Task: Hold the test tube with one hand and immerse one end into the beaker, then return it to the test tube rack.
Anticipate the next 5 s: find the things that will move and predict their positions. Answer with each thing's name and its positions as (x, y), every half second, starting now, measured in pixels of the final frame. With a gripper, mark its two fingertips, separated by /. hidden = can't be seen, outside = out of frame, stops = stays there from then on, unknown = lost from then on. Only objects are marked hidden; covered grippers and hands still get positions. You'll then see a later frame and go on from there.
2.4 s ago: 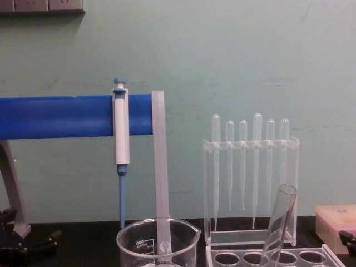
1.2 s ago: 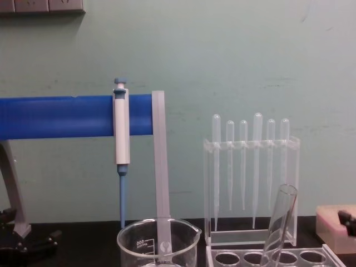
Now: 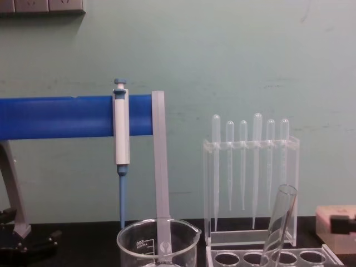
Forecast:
glass test tube: (276, 235) (276, 235) (276, 235) (276, 235) (276, 235) (277, 234) (278, 234) (276, 217) (262, 175) (225, 131) (175, 130)
robot's right gripper: outside/(337, 228) (287, 246)/(298, 206) (265, 245)/(279, 210) (259, 252)/(274, 216) (254, 249)/(271, 214) (256, 242)/(268, 218) (263, 234)/(267, 225) (263, 223)/(267, 214) (253, 160)/(257, 154) (214, 113)/(217, 109) (163, 110)/(168, 105)

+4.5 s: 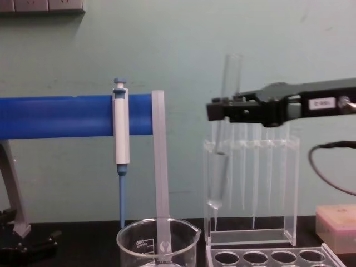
glass test tube: (225, 131) (175, 130) (166, 175) (165, 203) (164, 215) (165, 218) stops
robot's right gripper: (214, 113)/(217, 109) (163, 110)/(168, 105) (152, 152)/(156, 145) (150, 189)/(154, 181) (149, 207)/(153, 198) stops

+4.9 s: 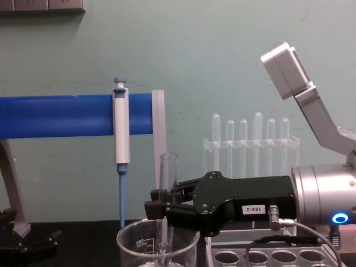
glass test tube: (165, 218) (165, 218) (165, 218) (165, 218) (165, 218) (165, 218) (165, 218) (165, 218) (165, 218) (165, 218) (162, 210)

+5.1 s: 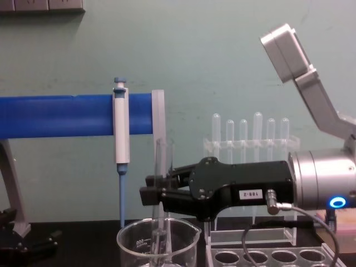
glass test tube: (161, 207) (158, 181) (167, 152) (181, 125) (252, 150) (270, 171) (275, 188) (275, 194) (271, 200) (271, 206) (273, 212)
robot's right gripper: (146, 196)/(150, 187) (142, 167)/(146, 159) (144, 134)/(148, 127) (163, 106)/(167, 99) (241, 132)/(244, 124) (257, 162)/(260, 152) (260, 175)/(263, 165) (260, 180)/(264, 171) (257, 185)/(261, 175) (257, 192)/(261, 183) (257, 203)/(261, 193)

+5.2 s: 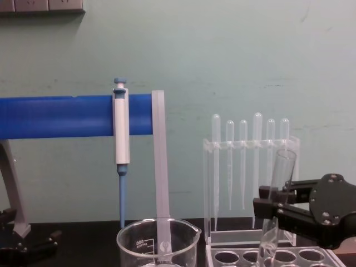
glass test tube: (274, 215) (276, 221) (275, 223) (273, 225) (273, 229) (273, 232) (276, 234) stops
robot's right gripper: (259, 207)/(263, 197) (260, 219)/(264, 209) (260, 224)/(264, 214) (257, 221)/(262, 211) (258, 226)/(263, 217) (256, 229)/(263, 215) (248, 229)/(265, 198) (254, 174)/(278, 137) (309, 158)/(352, 135) (319, 189)/outside (319, 189)/outside

